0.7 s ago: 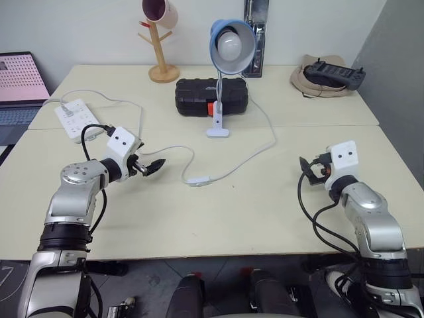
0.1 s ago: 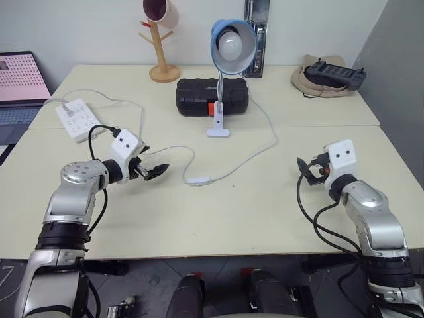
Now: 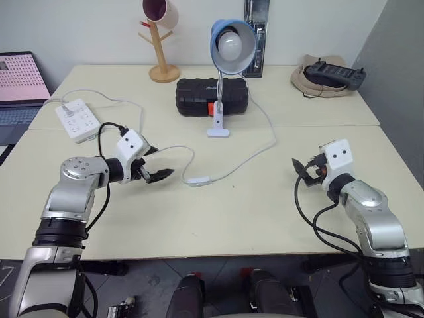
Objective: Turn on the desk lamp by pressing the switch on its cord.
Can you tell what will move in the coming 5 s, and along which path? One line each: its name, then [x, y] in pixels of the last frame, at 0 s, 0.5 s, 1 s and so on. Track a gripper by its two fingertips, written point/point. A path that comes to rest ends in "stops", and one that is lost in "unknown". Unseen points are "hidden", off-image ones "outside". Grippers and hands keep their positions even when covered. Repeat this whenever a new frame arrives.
white inline cord switch: [199, 181] [199, 181] [199, 181] [204, 187] [248, 143] [268, 140] [273, 143] [278, 144] [278, 145] [279, 147] [278, 149]
left gripper: [174, 170]/[158, 150] [186, 182]/[179, 163] [197, 195]/[200, 176] [201, 194]/[199, 184] [249, 153]/[246, 148] [267, 154]/[264, 150] [272, 157]/[269, 154] [276, 159]/[272, 155] [276, 159]/[272, 156] stops
right gripper: [292, 158]/[320, 147] [271, 176]/[295, 160] [250, 193]/[270, 174] [259, 192]/[278, 173] [259, 167]/[271, 161] [260, 143]/[266, 142] [264, 141]/[268, 140] [268, 143]/[272, 142] [269, 148]/[273, 146] [272, 151]/[276, 149] [273, 155]/[276, 153]

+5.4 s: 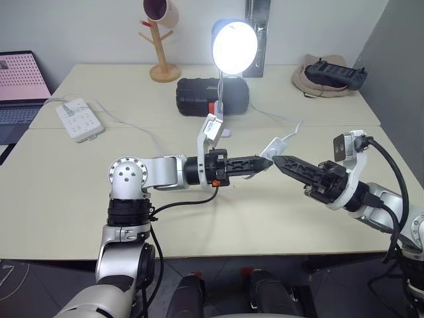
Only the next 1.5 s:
white inline cord switch: [274, 149] [258, 152] [239, 166] [233, 171]
left gripper: [274, 163]/[270, 160] [258, 164]/[254, 160] [237, 173]/[235, 165] [220, 167]/[217, 146]
right gripper: [272, 158]/[275, 156] [279, 177]/[285, 173] [280, 190]/[298, 175] [281, 191]/[304, 175]

